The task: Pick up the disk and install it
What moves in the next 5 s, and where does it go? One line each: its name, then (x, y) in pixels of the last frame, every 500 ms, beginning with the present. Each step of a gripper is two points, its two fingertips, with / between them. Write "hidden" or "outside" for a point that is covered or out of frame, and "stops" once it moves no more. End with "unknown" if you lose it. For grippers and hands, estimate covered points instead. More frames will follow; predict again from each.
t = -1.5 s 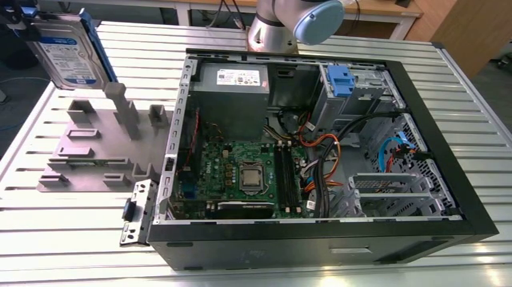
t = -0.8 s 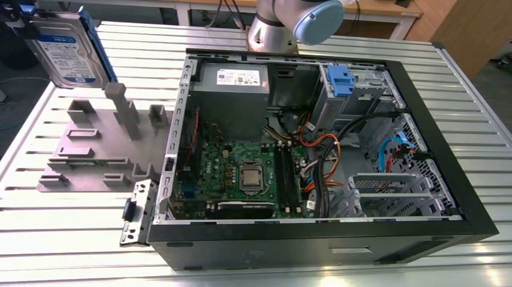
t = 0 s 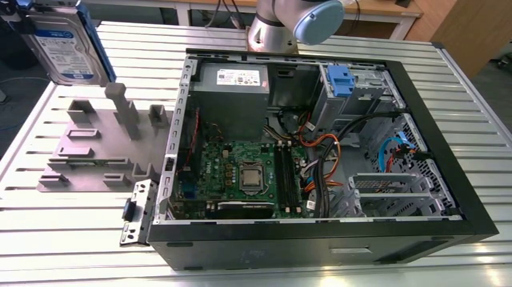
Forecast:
hard disk in blue caddy: (68, 48) (66, 44) (63, 39) (60, 34) (58, 29) (53, 19) (48, 12) (45, 10) (41, 7) stops
gripper: (37, 23)/(30, 34) (34, 18)/(26, 28) (31, 13)/(23, 24) (28, 8)/(20, 19) (25, 2)/(16, 12) outside/(10, 2) outside outside outside outside outside

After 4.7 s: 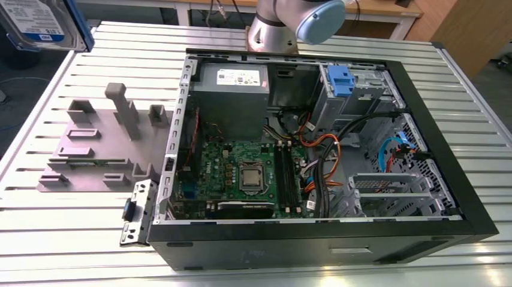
hard disk in blue caddy: (36, 4) (39, 8) (42, 11) (44, 15) (51, 17) (59, 19) (68, 22) (77, 24) (91, 25) (104, 27) (111, 29)
gripper: outside outside outside outside outside outside outside outside outside/(49, 0) outside/(66, 1) outside/(73, 3)

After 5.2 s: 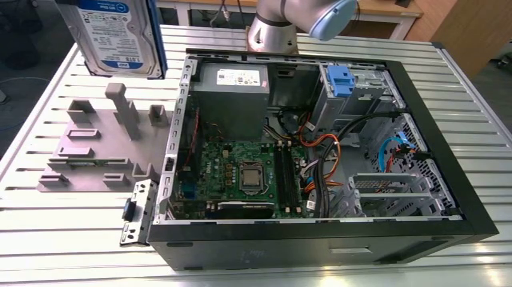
hard disk in blue caddy: (114, 30) (124, 32) (134, 34) (144, 37) (157, 39) (174, 41) (189, 43) (203, 44) (208, 48) (210, 53) (212, 58)
gripper: outside/(73, 4) outside/(69, 10) (90, 1)/(82, 13) (110, 3)/(103, 15) (130, 5)/(125, 18) (150, 7)/(145, 20) (166, 9)/(163, 22) (179, 11)/(176, 24) (183, 14)/(180, 26) (182, 19)/(179, 32) (182, 26)/(179, 39)

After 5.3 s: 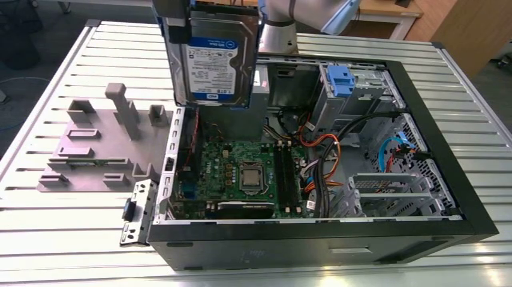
hard disk in blue caddy: (214, 61) (230, 62) (246, 64) (260, 66) (262, 65) (263, 64) (265, 64) (268, 64) (271, 64) (274, 64) (276, 64)
gripper: (187, 28)/(185, 42) (204, 31)/(202, 45) (222, 33)/(221, 47) (235, 35)/(235, 49) (236, 35)/(236, 49) (237, 33)/(237, 47) (239, 33)/(240, 46) (250, 33)/(251, 47) stops

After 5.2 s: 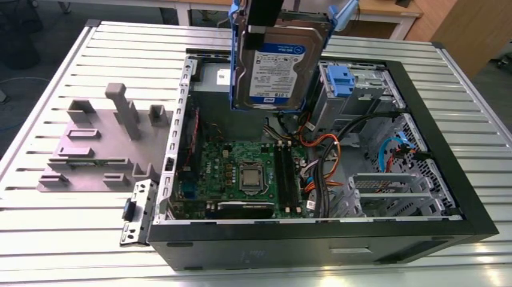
hard disk in blue caddy: (278, 65) (278, 66) (278, 69) (279, 74) (283, 77) (295, 78) (301, 79) (302, 83) stops
gripper: (252, 34)/(254, 48) (252, 35)/(254, 49) (253, 38)/(254, 52) (253, 43)/(254, 58) (256, 46)/(258, 61) (270, 47)/(272, 62) (276, 48)/(278, 63) (277, 51)/(279, 66) (277, 54)/(280, 70) stops

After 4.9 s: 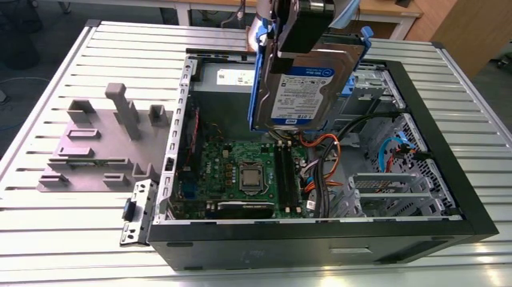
hard disk in blue caddy: (303, 86) (306, 87) (309, 88) (312, 89) (316, 91) (320, 93) (324, 96) (327, 98) stops
gripper: (277, 54)/(280, 70) (278, 55)/(281, 70) (285, 55)/(288, 71) (288, 56)/(291, 73) (289, 60)/(292, 77) (290, 63)/(294, 80) (297, 64)/(301, 81) (301, 67)/(305, 84) stops

